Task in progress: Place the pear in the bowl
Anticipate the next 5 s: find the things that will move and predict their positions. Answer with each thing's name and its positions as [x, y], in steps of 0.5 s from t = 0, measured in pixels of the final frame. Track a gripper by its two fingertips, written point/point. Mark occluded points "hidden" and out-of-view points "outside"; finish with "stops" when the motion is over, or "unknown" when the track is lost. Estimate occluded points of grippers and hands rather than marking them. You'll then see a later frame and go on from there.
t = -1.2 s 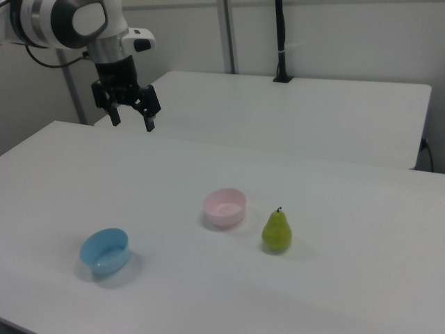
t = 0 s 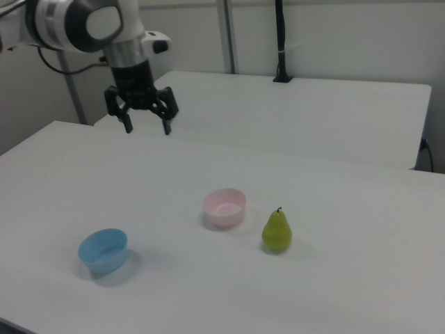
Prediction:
green pear: [277, 232] [277, 232] [277, 232] [277, 232] [272, 225] [255, 204] [239, 182] [229, 174] [223, 176] [220, 180] [223, 194]
gripper: [170, 134]/[134, 133] [225, 157]/[188, 160] [279, 201]/[244, 196] [294, 225]/[264, 212] [291, 235]/[263, 223] [288, 235]/[268, 227] [264, 198]/[244, 191] [219, 165]/[199, 161] [219, 165]/[201, 162] [229, 186]/[211, 183] [232, 198]/[215, 194]

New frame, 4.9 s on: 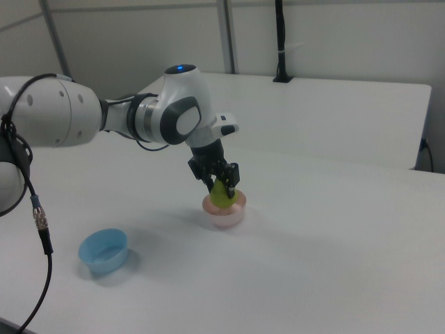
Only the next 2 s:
green pear: [223, 193] [224, 199] [224, 203] stops
gripper: [231, 196]/[214, 192] [233, 204]/[216, 200] [239, 204]/[214, 195] [228, 173]/[202, 165] [167, 133]/[138, 128]

